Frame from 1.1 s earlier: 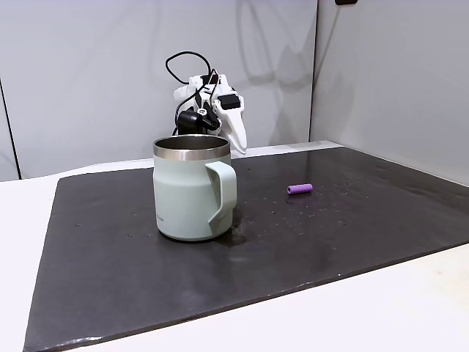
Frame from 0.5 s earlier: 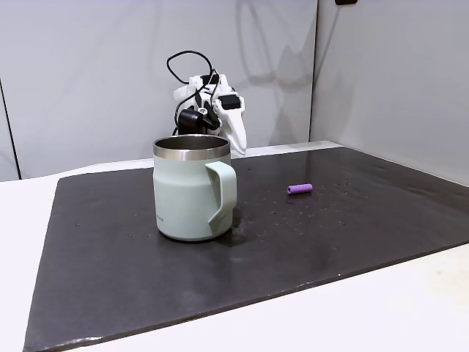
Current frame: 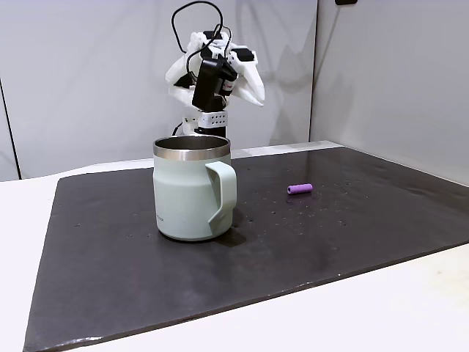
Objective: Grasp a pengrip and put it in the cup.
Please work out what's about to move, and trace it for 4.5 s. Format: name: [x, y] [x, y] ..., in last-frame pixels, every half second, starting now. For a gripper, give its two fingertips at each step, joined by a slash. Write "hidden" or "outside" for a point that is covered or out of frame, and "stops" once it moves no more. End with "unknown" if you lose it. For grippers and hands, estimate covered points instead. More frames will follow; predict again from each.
purple pen grip: [300, 188] [300, 188] [300, 188] [300, 188] [299, 188] [287, 168] [262, 123] [237, 78] hidden hidden
white robot gripper: [262, 100]/[262, 106] [279, 122]/[273, 123] [295, 144]/[284, 141] [306, 170]/[291, 163] [305, 189]/[293, 182] [290, 170]/[284, 167] [265, 125]/[260, 122] [240, 79]/[235, 78] [214, 68]/[214, 78] [194, 66]/[202, 94]

